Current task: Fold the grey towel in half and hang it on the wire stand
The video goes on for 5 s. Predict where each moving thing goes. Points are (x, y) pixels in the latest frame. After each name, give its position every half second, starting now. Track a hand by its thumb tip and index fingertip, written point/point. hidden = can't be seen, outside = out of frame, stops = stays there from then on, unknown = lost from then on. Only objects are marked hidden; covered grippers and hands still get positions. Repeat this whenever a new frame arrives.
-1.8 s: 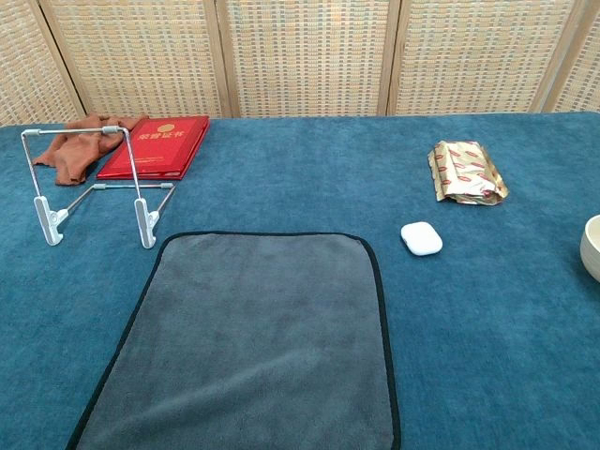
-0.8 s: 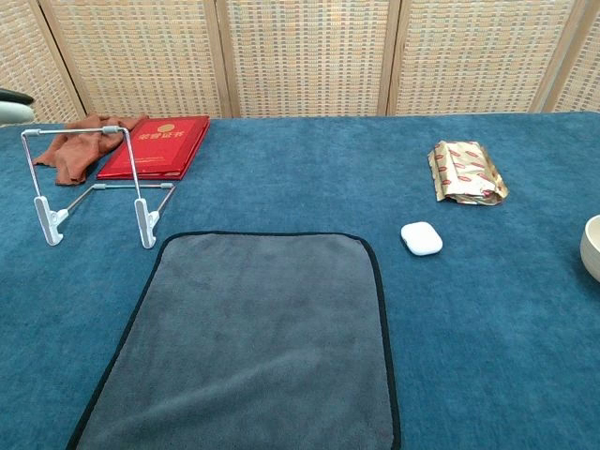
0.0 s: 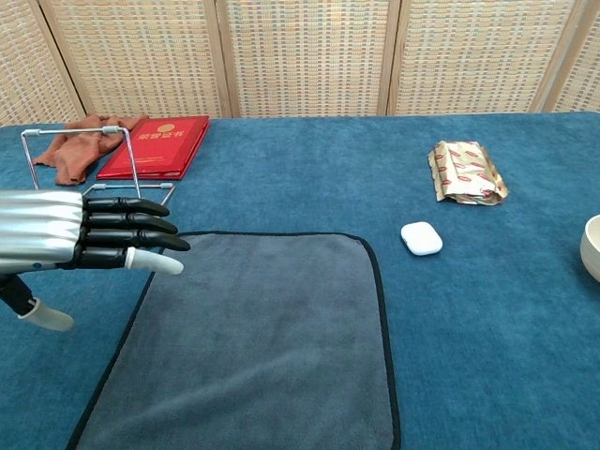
grey and blue towel: (251, 347) (251, 347) (251, 347) (251, 347) (251, 347) (251, 347) (251, 347) (252, 347) (257, 347) (272, 347) (288, 347)
five-fingered robot hand: (73, 324)/(183, 269) (99, 326)/(207, 280) (120, 328)/(226, 289) (136, 326)/(235, 294) (143, 322)/(226, 302) (143, 318)/(206, 310) (139, 313)/(176, 314) (137, 312)/(144, 312) (161, 301)/(168, 303) (208, 289)/(215, 292) (255, 285)/(262, 289)

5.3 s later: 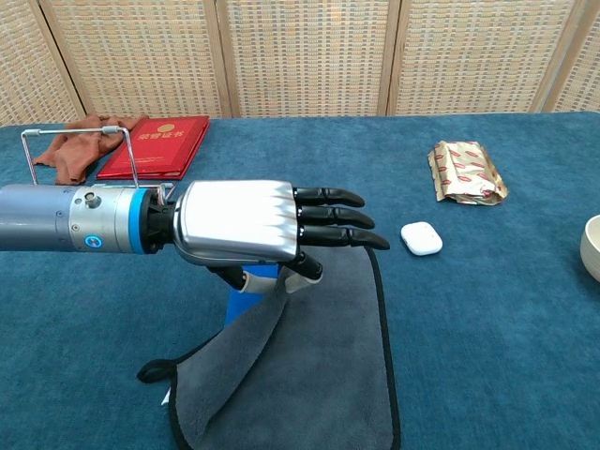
grey and blue towel: (296, 347) (302, 346) (306, 345) stops
five-fingered robot hand: (280, 286)/(288, 290) (301, 285)/(309, 290) (321, 285)/(328, 291) (332, 285)/(369, 285) (331, 273)/(445, 260) (226, 295)/(300, 290) (217, 338)/(290, 329) (221, 364)/(293, 355) (218, 373)/(289, 363) (223, 376)/(288, 370) (235, 371)/(279, 375)

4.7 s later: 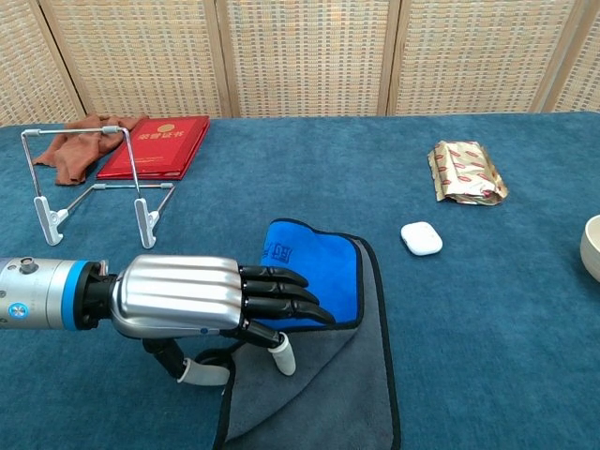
five-fingered robot hand: (230, 377)/(290, 373) (238, 367)/(272, 375) (253, 359)/(267, 374) (283, 366)/(294, 381) (317, 386)/(346, 404) (346, 361)/(437, 354) (334, 247)/(416, 203) (294, 199)/(338, 167) (281, 209)/(317, 179) (284, 229)/(316, 198) (283, 240)/(310, 211)

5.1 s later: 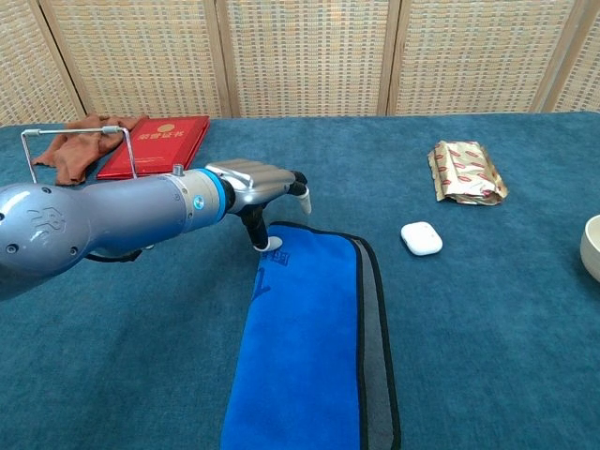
grey and blue towel: (314, 347) (313, 348) (313, 348) (313, 348) (313, 348) (313, 348) (309, 313) (290, 226) (241, 116) (169, 88) (109, 91)
five-fingered robot hand: (282, 242)/(308, 214) (275, 248)/(293, 229) (270, 253)/(286, 232) (270, 254)/(284, 233) (272, 254)/(277, 237) (276, 252)/(279, 236) (283, 202)/(285, 186) (263, 120)/(269, 103) (212, 24)/(217, 4) outside outside

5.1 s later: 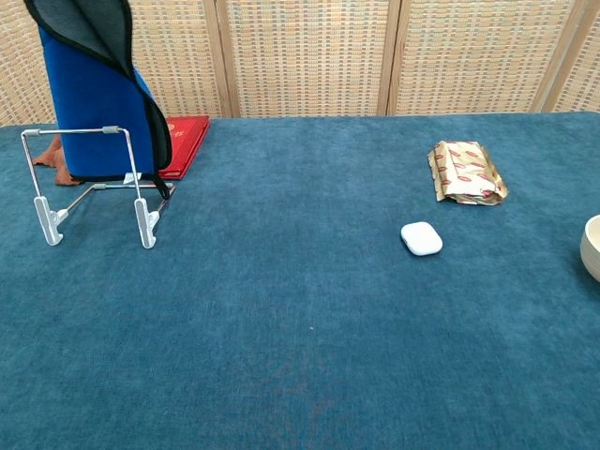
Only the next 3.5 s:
grey and blue towel: (101, 92) (78, 102) (68, 122) (69, 145) (71, 161) (76, 173) (86, 173) (87, 173)

